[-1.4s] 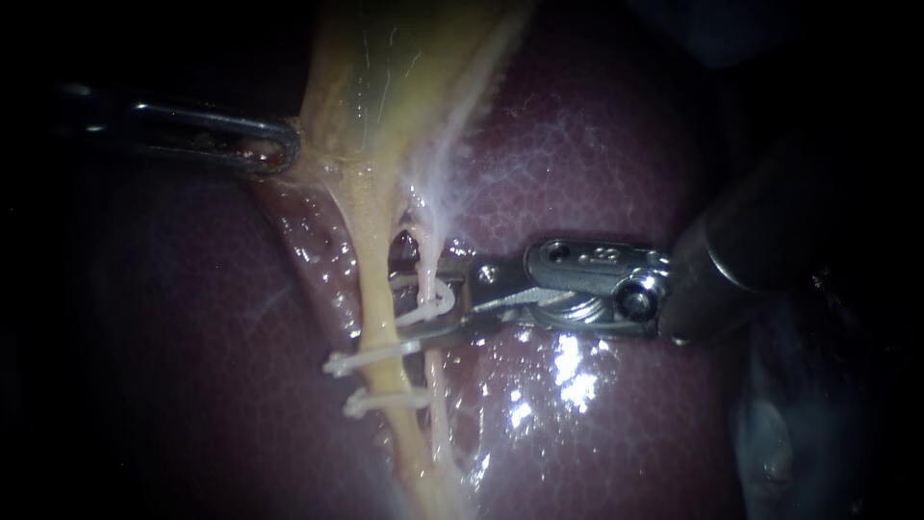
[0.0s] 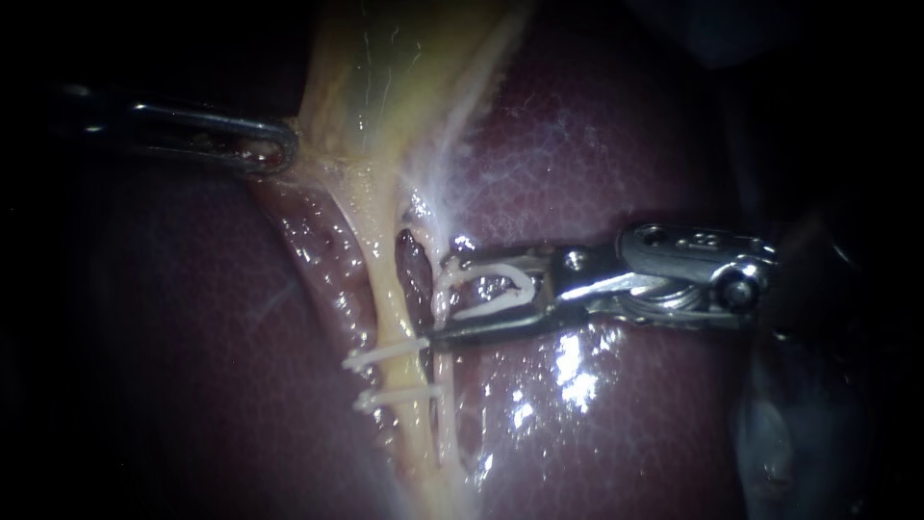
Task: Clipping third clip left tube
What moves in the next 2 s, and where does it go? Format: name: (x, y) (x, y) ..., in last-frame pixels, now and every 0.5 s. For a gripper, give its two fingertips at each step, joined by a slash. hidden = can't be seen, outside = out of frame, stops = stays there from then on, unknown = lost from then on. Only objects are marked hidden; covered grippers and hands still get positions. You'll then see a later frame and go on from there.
white surgical clip: (489, 290) (459, 290) (400, 300) (378, 268) (370, 266)
right gripper: (429, 341)/(443, 264) (403, 334)/(414, 269) (351, 334)/(357, 284) (323, 297)/(331, 253) (311, 282)/(320, 260)

